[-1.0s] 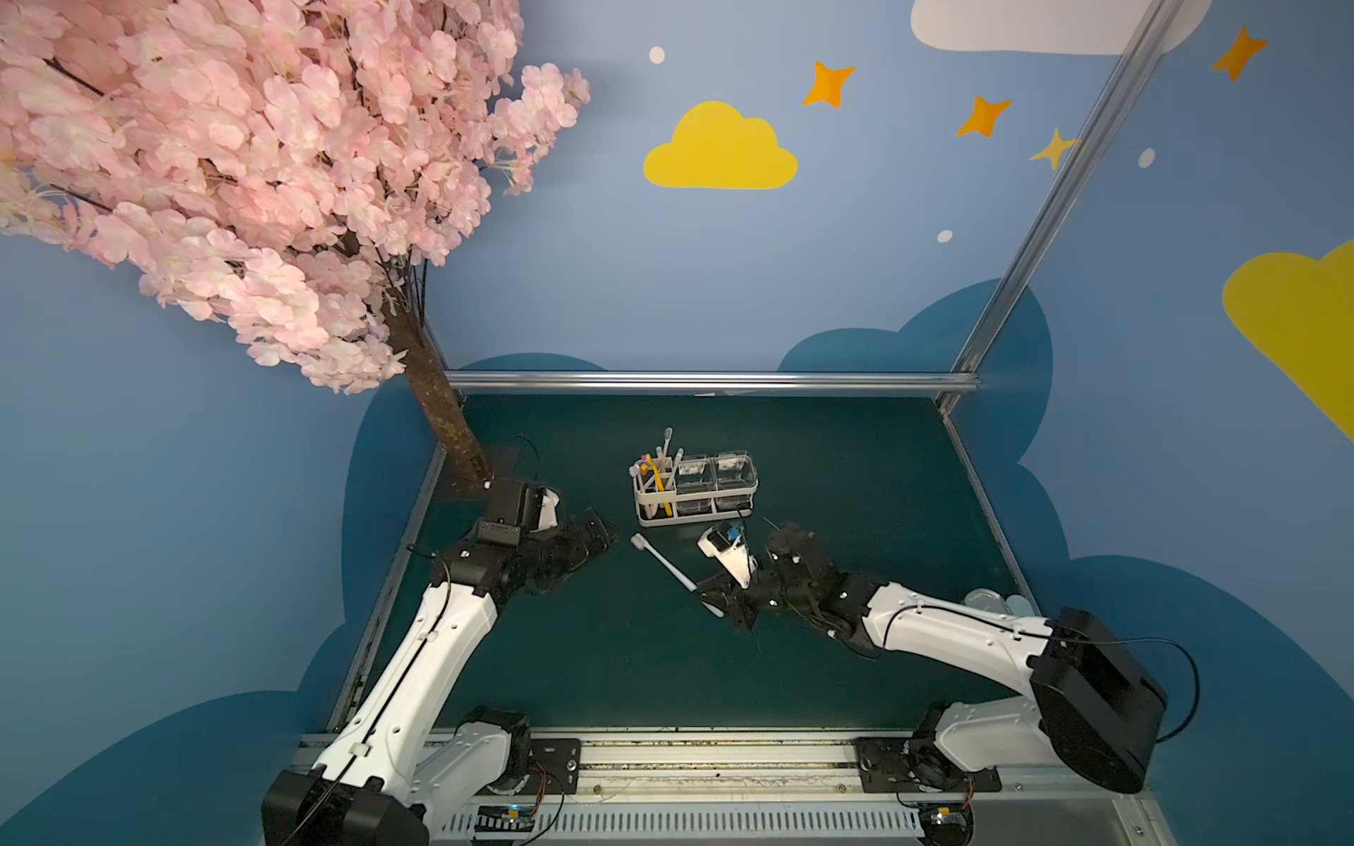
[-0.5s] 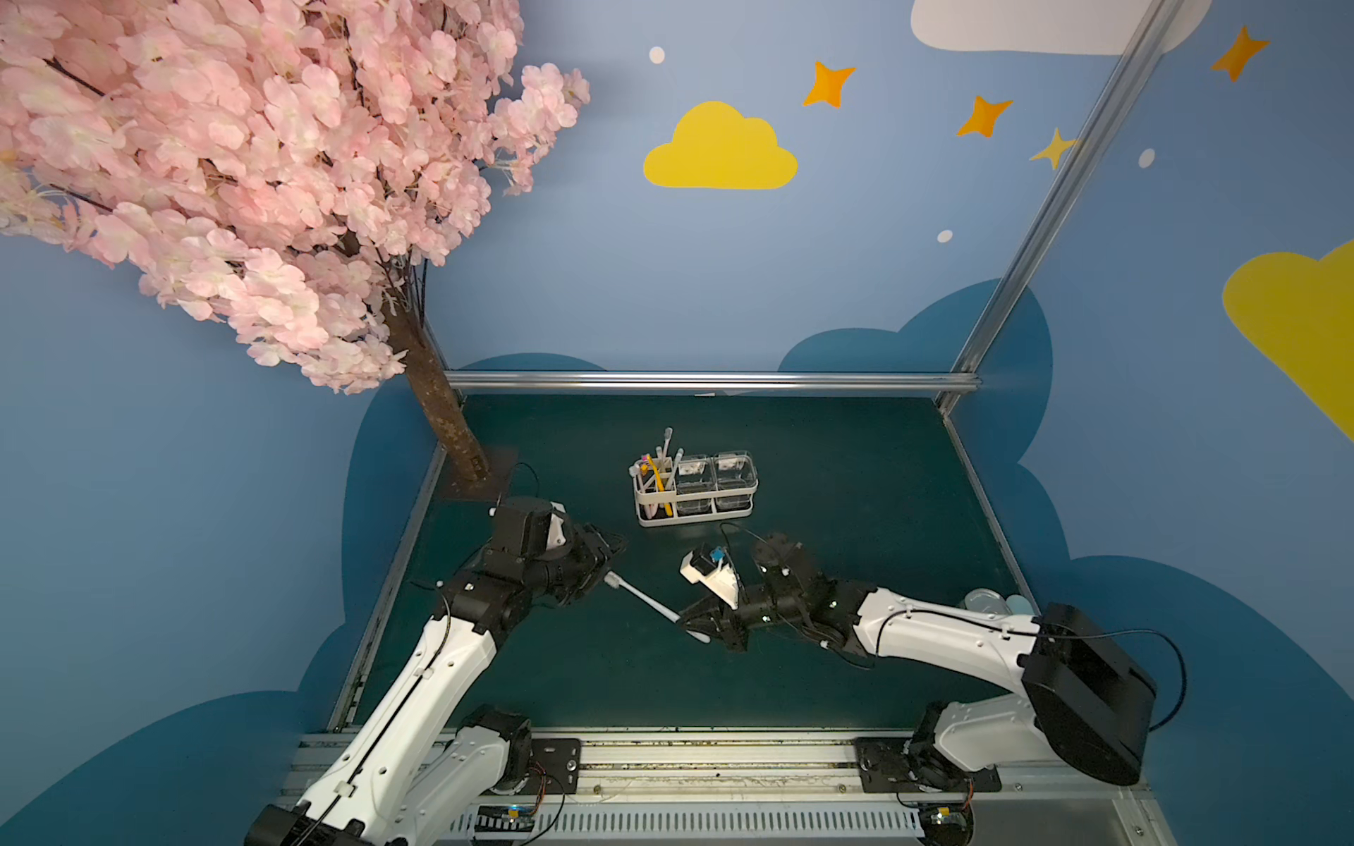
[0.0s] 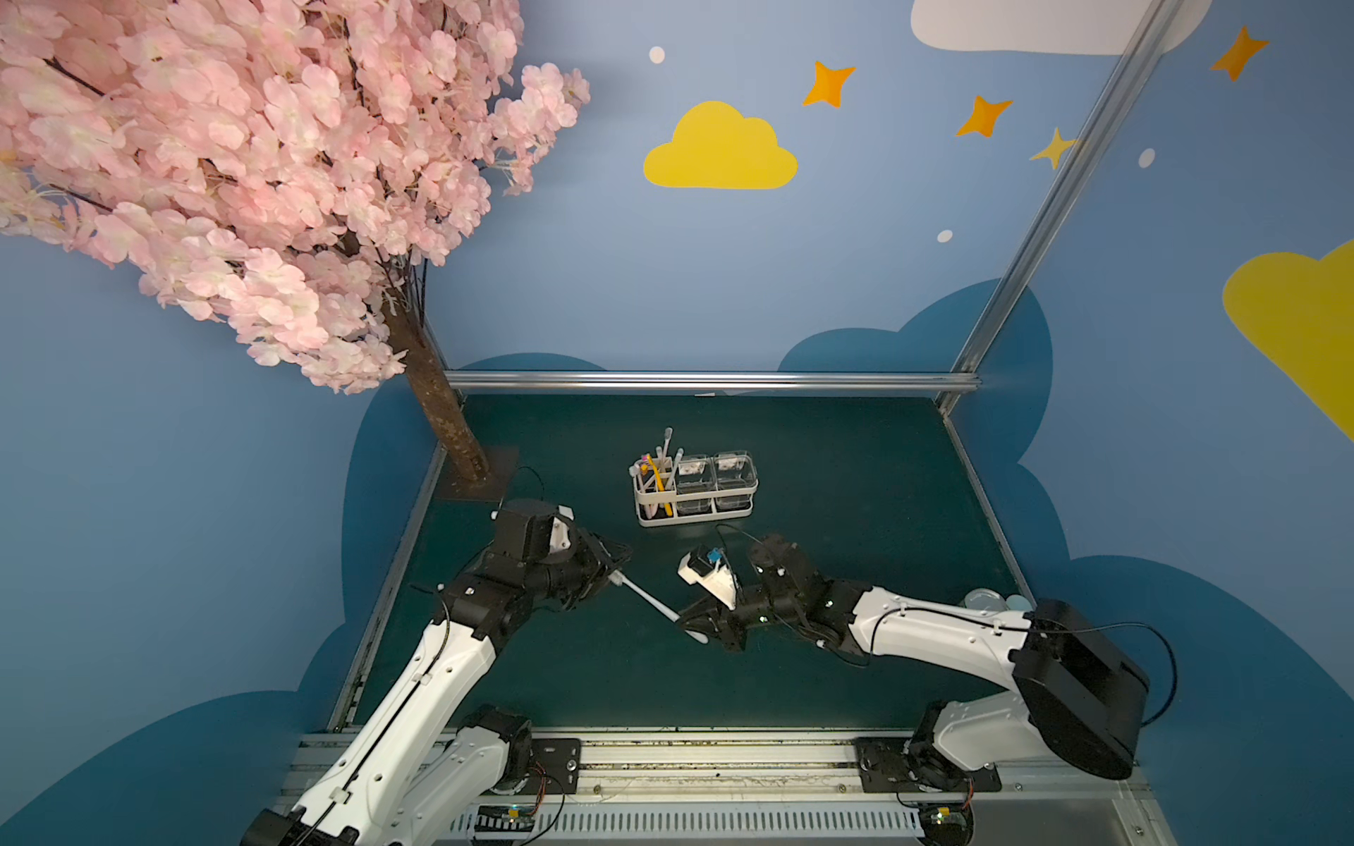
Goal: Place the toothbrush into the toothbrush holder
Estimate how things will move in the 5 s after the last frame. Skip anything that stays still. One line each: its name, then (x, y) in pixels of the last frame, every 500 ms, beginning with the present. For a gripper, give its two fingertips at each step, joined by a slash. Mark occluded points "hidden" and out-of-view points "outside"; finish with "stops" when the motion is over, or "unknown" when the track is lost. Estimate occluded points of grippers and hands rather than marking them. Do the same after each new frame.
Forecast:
white toothbrush: (658, 607) (660, 603) (660, 603) (648, 567) (631, 494) (613, 415) (629, 421) (636, 435) (640, 446) (646, 465) (649, 476)
left gripper: (616, 556)/(607, 584) (621, 565)/(614, 582) (625, 570)/(621, 578) (616, 539)/(612, 547) (617, 479)/(612, 488) (622, 415)/(616, 423) (637, 423)/(629, 430) (646, 437)/(636, 443) (650, 447)/(640, 453) (655, 460)/(644, 467) (658, 461)/(647, 470)
right gripper: (683, 615)/(677, 624) (683, 612)/(677, 620) (683, 611)/(677, 620) (690, 588)/(685, 611) (705, 604)/(710, 630) (721, 632)/(738, 656) (727, 640)/(746, 663) stops

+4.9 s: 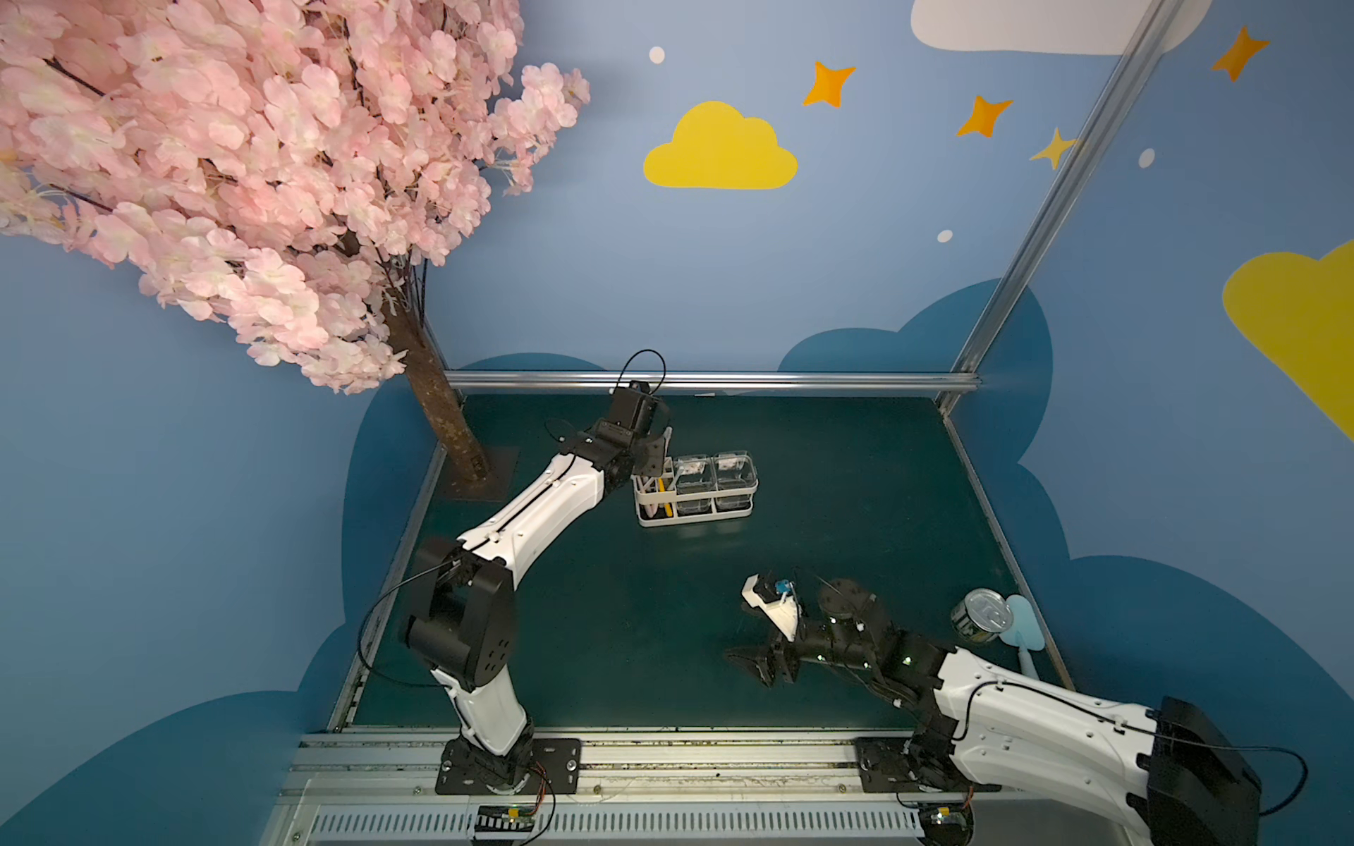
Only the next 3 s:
left gripper: (662, 465)/(650, 472) (640, 442)/(635, 463) (615, 437)/(616, 471) (585, 497)/(585, 530) (580, 509)/(580, 537) (574, 520)/(574, 544) (571, 527)/(571, 548)
right gripper: (728, 651)/(747, 673) (752, 607)/(769, 636) (791, 562)/(802, 596) (865, 526)/(863, 551) stops

